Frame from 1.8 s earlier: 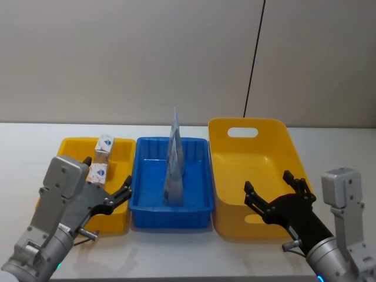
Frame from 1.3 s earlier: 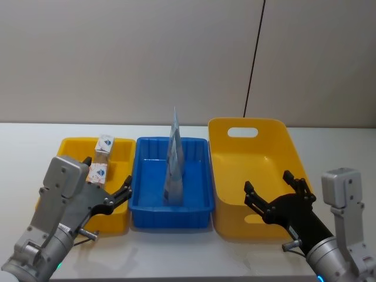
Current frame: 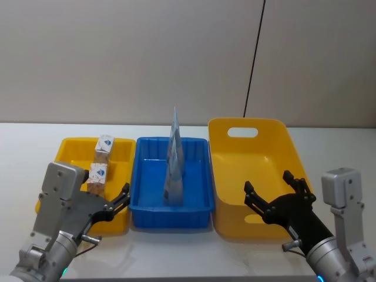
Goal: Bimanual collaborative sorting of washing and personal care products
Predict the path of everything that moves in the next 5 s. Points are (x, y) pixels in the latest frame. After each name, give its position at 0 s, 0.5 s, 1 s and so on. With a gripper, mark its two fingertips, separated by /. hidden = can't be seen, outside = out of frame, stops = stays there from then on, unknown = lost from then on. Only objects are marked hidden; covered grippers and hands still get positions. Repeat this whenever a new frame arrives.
robot's left gripper: (88, 173)/(126, 186) (90, 177)/(127, 190) (90, 176)/(125, 189) (84, 180)/(119, 192) (83, 181)/(117, 192) (77, 179)/(111, 190) (75, 177)/(108, 189) (80, 176)/(112, 189) (78, 176)/(110, 189) (80, 174)/(111, 186) (86, 174)/(106, 182)

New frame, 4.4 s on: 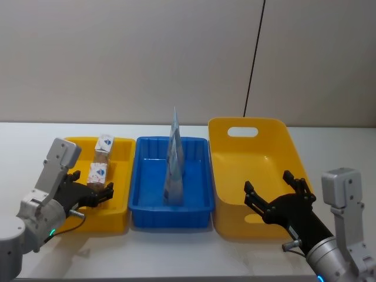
white and pink patterned soap box: (97, 182) (93, 182) (92, 181) (89, 170) (91, 161) (101, 159) (119, 163) (132, 169) (144, 176) (155, 182) (157, 185)
robot's left gripper: (80, 174)/(111, 187) (85, 174)/(107, 183) (89, 173)/(101, 178) (86, 157)/(98, 164) (89, 144)/(101, 153) (100, 141)/(109, 153) (123, 144)/(129, 159) (150, 151)/(153, 167) (164, 158)/(165, 174) (165, 165)/(165, 180) (164, 167)/(165, 183)

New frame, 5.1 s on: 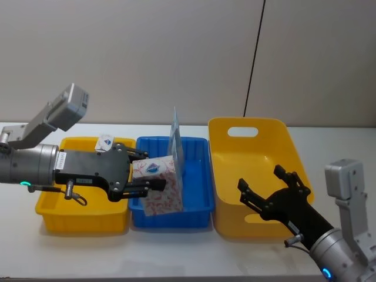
white and pink patterned soap box: (157, 185) (157, 186) (157, 186) (157, 186) (157, 186) (157, 186) (157, 186) (157, 186) (157, 187) (157, 187) (172, 186)
robot's left gripper: (164, 167)/(165, 183) (164, 168)/(165, 183) (164, 168)/(165, 184) (164, 168)/(165, 184) (164, 168)/(165, 184) (164, 168)/(165, 184) (164, 168)/(165, 184) (164, 168)/(165, 184) (164, 168)/(165, 184) (165, 161)/(166, 192) (164, 156)/(165, 197)
robot's right gripper: (240, 182)/(276, 167) (228, 182)/(258, 163) (215, 189)/(237, 162) (205, 197)/(219, 164) (195, 203)/(201, 166) (181, 204)/(185, 166) (166, 209)/(171, 170) (156, 204)/(160, 175) (154, 200)/(156, 185) (155, 203)/(156, 187) (167, 203)/(169, 187)

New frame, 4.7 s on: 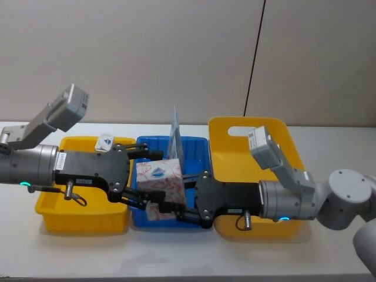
white and pink patterned soap box: (162, 189) (180, 184) (206, 170) (234, 150) (248, 136) (256, 128) (261, 125) (265, 126) (267, 146) (267, 160) (266, 160)
robot's right gripper: (158, 204)/(160, 188) (175, 199)/(177, 184) (203, 182)/(207, 169) (229, 161)/(235, 150) (243, 145)/(251, 136) (250, 136)/(260, 129) (255, 133)/(266, 128) (259, 132)/(271, 130) (254, 132)/(275, 129) (243, 130)/(275, 126) (236, 131)/(268, 125)

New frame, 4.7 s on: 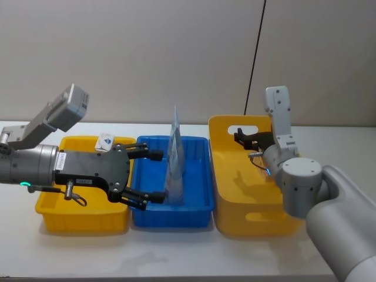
robot's right gripper: (239, 130)/(272, 125) (237, 133)/(269, 126) (248, 145)/(283, 135) (244, 158)/(281, 146) (220, 167)/(255, 152) (199, 175)/(231, 156) (186, 178)/(217, 158) (177, 179)/(208, 158) (171, 178)/(201, 156) (166, 175)/(195, 154) (158, 174)/(187, 153)

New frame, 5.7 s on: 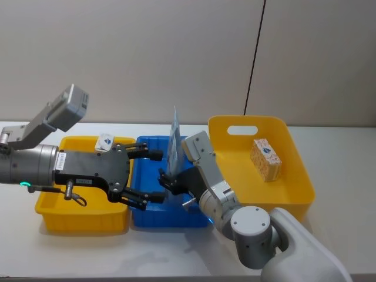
light blue facial cleanser tube: (174, 175) (176, 174) (177, 173) (183, 160) (192, 145) (222, 121) (248, 118) (249, 127) (255, 146) (262, 167) (270, 188)
robot's right gripper: (159, 171)/(187, 156) (166, 167)/(180, 160) (169, 165)/(175, 162) (173, 155)/(179, 152) (187, 129)/(193, 127) (222, 105)/(229, 104) (249, 104)/(256, 103) (247, 117)/(254, 116) (241, 126)/(247, 125) (234, 124)/(254, 121) (223, 115)/(259, 110)

